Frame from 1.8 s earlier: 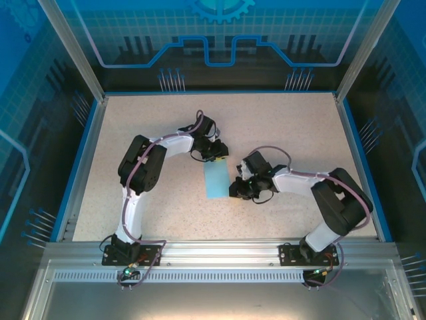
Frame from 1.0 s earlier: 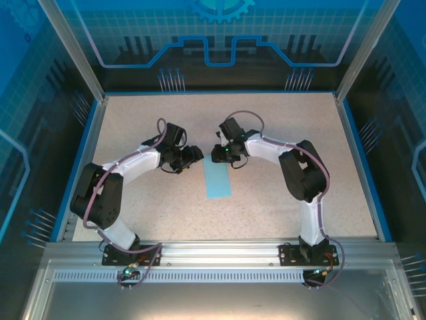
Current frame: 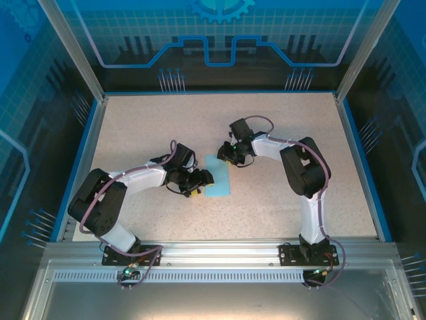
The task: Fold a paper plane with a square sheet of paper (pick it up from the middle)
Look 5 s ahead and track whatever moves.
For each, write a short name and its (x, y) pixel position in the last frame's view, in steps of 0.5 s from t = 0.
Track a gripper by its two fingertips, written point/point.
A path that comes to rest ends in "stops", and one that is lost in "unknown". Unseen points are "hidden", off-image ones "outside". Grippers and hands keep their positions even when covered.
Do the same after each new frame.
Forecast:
robot's left gripper: (200, 192)/(212, 185) (202, 195)/(213, 188) (204, 194)/(215, 188) (209, 192)/(216, 186) (209, 192)/(216, 187) (209, 184)/(214, 180) (209, 179)/(213, 176) (208, 182)/(208, 182) (207, 180)/(207, 180) (209, 183)/(213, 179) (215, 178)/(220, 173)
robot's right gripper: (220, 159)/(225, 161) (220, 159)/(225, 161) (220, 159)/(225, 161) (220, 159)/(225, 161) (220, 159)/(225, 161) (220, 159)/(225, 161) (220, 159)/(225, 161) (221, 155)/(225, 157) (221, 168)/(224, 168) (223, 174)/(226, 175) (223, 174)/(225, 174)

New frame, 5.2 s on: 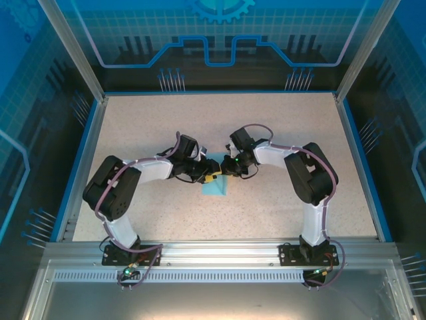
robot's right gripper: (222, 174)/(225, 174) (228, 170)/(233, 171) (222, 177)/(229, 176) (224, 178)/(228, 178) (222, 176)/(227, 176) (221, 176)/(227, 176) (222, 175)/(223, 175) (222, 178)/(223, 178) stops

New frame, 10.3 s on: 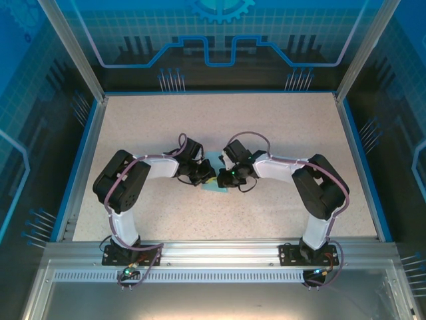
robot's left gripper: (214, 179)/(215, 178) (214, 179)/(215, 178) (214, 179)/(215, 178) (214, 179)/(215, 178) (214, 179)/(215, 178) (214, 179)/(215, 178) (214, 179)/(215, 178) (215, 177)/(217, 175) (220, 183)/(221, 182) stops
robot's right gripper: (219, 185)/(221, 185) (223, 189)/(224, 189) (225, 190)/(227, 190) (221, 183)/(223, 183) (223, 191)/(224, 190) (227, 195)/(229, 194) (224, 189)/(225, 189) (226, 191)/(227, 191) stops

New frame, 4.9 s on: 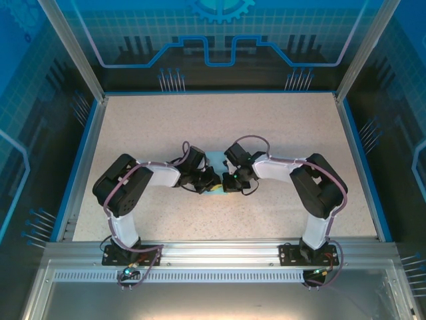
robot's left gripper: (220, 186)/(220, 185) (214, 180)/(215, 179) (206, 172)/(207, 172) (202, 163)/(203, 162) (210, 173)/(210, 173) (209, 174)/(209, 174) (208, 174)/(209, 174) (208, 174)/(209, 173) (209, 174)/(209, 174) (209, 174)/(209, 174) (206, 170)/(212, 166)
robot's right gripper: (226, 191)/(227, 191) (227, 192)/(227, 192) (226, 190)/(226, 190) (225, 190)/(225, 190) (225, 190)/(225, 190) (219, 183)/(219, 182) (212, 177)/(212, 177) (213, 181)/(213, 181) (216, 185)/(216, 185) (224, 194)/(224, 194) (222, 175)/(224, 175)

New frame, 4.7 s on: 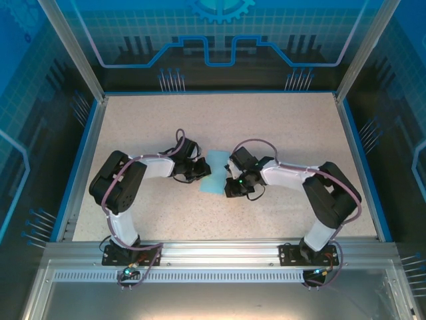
light blue folded paper: (215, 172) (214, 172) (213, 172) (213, 172) (213, 172) (211, 167) (178, 157) (176, 158) (185, 161) (195, 162) (205, 162)
robot's left gripper: (208, 174)/(210, 174) (205, 168)/(212, 164) (204, 175)/(210, 170) (206, 178)/(212, 174) (209, 176)/(212, 174) (207, 172)/(208, 171) (181, 149)/(182, 149) (184, 156)/(185, 156) (204, 165)/(207, 166) (219, 162)/(230, 163) (197, 153)/(207, 148)
robot's right gripper: (228, 195)/(229, 195) (217, 170)/(220, 170) (220, 174)/(223, 174) (221, 175)/(223, 175) (221, 175)/(223, 175) (222, 163)/(230, 164) (243, 153)/(263, 157) (263, 158)/(283, 167) (268, 160)/(288, 171) (264, 162)/(283, 173) (221, 165)/(238, 170)

